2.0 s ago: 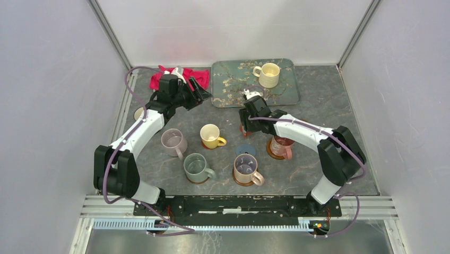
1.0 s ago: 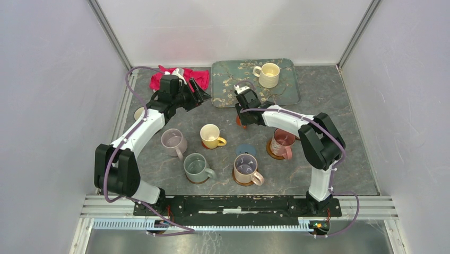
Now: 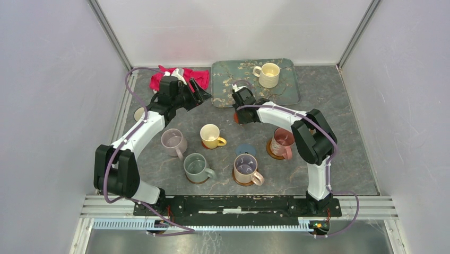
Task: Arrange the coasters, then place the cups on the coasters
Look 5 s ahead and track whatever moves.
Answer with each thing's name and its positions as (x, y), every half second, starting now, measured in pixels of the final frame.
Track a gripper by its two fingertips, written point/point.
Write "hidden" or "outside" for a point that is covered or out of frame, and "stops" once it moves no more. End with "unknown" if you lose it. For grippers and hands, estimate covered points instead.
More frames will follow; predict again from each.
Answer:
small orange cup: (239, 118) (234, 100) (232, 78) (229, 70) (230, 69) (231, 69) (230, 68) (229, 69) (229, 67) (232, 69) (233, 72)
robot's left gripper: (202, 102)/(211, 96) (204, 98)/(213, 93) (214, 91)/(219, 87) (223, 85)/(225, 81) (226, 80)/(227, 77) (228, 79)/(229, 77) (228, 79)/(228, 77) (227, 81)/(228, 79) (227, 78)/(228, 77) (228, 78)/(228, 77) (231, 84)/(231, 83)
robot's right gripper: (242, 121)/(242, 121) (238, 106)/(238, 106) (232, 85)/(232, 85) (228, 79)/(228, 79) (228, 79)/(228, 79) (229, 79)/(229, 79) (228, 77)/(228, 77) (227, 78)/(227, 78) (227, 77)/(227, 77) (227, 75)/(227, 77) (225, 80)/(226, 85)

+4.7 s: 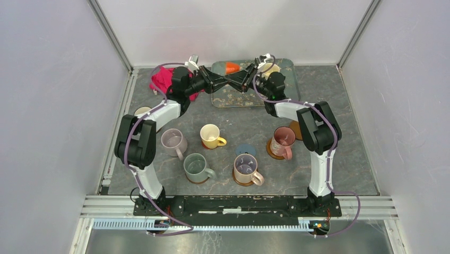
small orange cup: (233, 69) (233, 74) (235, 84) (239, 98) (241, 110) (240, 116) (238, 121) (236, 120) (234, 116) (232, 113) (230, 112)
robot's left gripper: (230, 81)/(231, 80) (230, 85)/(231, 84) (230, 89)/(231, 88) (235, 106)/(236, 105) (240, 117)/(241, 117) (237, 123)/(239, 124) (233, 128)/(235, 128) (230, 126)/(231, 126) (229, 120)/(231, 120) (227, 118)/(229, 118) (226, 118)/(228, 118)
robot's right gripper: (225, 77)/(225, 81) (228, 85)/(231, 91) (237, 91)/(248, 95) (254, 91)/(270, 91) (266, 97)/(285, 97) (271, 98)/(290, 97) (268, 108)/(286, 106) (260, 128)/(265, 126) (255, 145)/(257, 144) (252, 155)/(254, 154) (250, 158)/(252, 157)

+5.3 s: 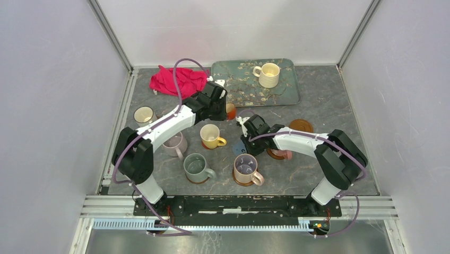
small orange cup: (229, 111) (230, 111) (231, 111) (232, 112) (233, 118) (237, 122) (239, 122) (241, 128) (241, 133) stops
blue round coaster: (242, 147) (241, 143) (240, 138) stops
robot's left gripper: (225, 117)/(226, 117) (223, 115)/(225, 115) (225, 116)/(226, 116) (228, 118)/(230, 118) (227, 123)/(229, 123) (233, 128)/(234, 129) (234, 128)/(235, 128) (236, 133)/(238, 134) (234, 138)/(235, 139) (232, 138)/(238, 140) (230, 135)/(241, 139)
robot's right gripper: (249, 155)/(250, 154) (245, 143)/(247, 143) (246, 139)/(248, 139) (252, 142)/(254, 141) (247, 124)/(253, 122) (249, 117)/(256, 115) (252, 116)/(260, 113) (255, 112)/(263, 110) (256, 114)/(264, 111) (257, 114)/(265, 112) (254, 114)/(267, 111)

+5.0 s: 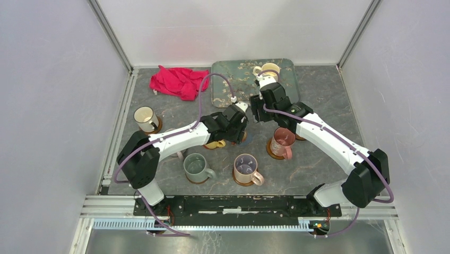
cream mug: (268, 75) (268, 75) (268, 75) (268, 75) (268, 77) (269, 84) (272, 88) stops
robot's left gripper: (230, 134)/(241, 138) (225, 118)/(244, 124) (217, 113)/(237, 118) (212, 111)/(232, 115) (209, 110)/(229, 113) (207, 112)/(226, 116) (205, 114)/(224, 116) (204, 114)/(223, 117) stops
robot's right gripper: (254, 115)/(268, 111) (256, 89)/(276, 86) (261, 64)/(280, 64) (264, 60)/(282, 59) (260, 66)/(277, 63) (261, 78)/(277, 72) (267, 86)/(285, 80) (266, 94)/(284, 91) (262, 99)/(276, 98) (266, 98)/(274, 98) (268, 98)/(274, 98)

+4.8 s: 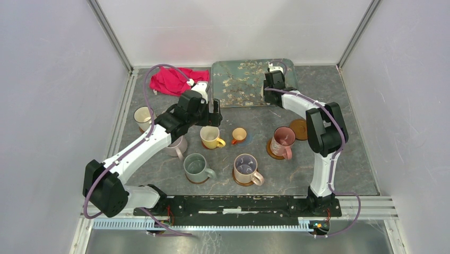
cream mug: (273, 90) (271, 89) (270, 88) (275, 88) (295, 96) (302, 114) (302, 121) (301, 123) stops
robot's right gripper: (268, 98)/(274, 98) (269, 99)/(273, 99) (270, 98)/(273, 98) (276, 96)/(279, 96) (295, 104)/(298, 105) (303, 127)/(306, 127) (301, 134)/(304, 135) (300, 134)/(304, 134) (299, 132)/(308, 134) (301, 127)/(320, 130) (300, 108)/(322, 112)

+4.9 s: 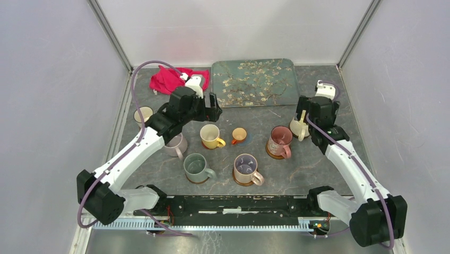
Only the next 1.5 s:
robot's left gripper: (202, 108)/(221, 110) (190, 98)/(211, 99) (180, 97)/(201, 97) (177, 98)/(199, 98)
robot's right gripper: (302, 110)/(323, 114) (280, 98)/(302, 97) stops

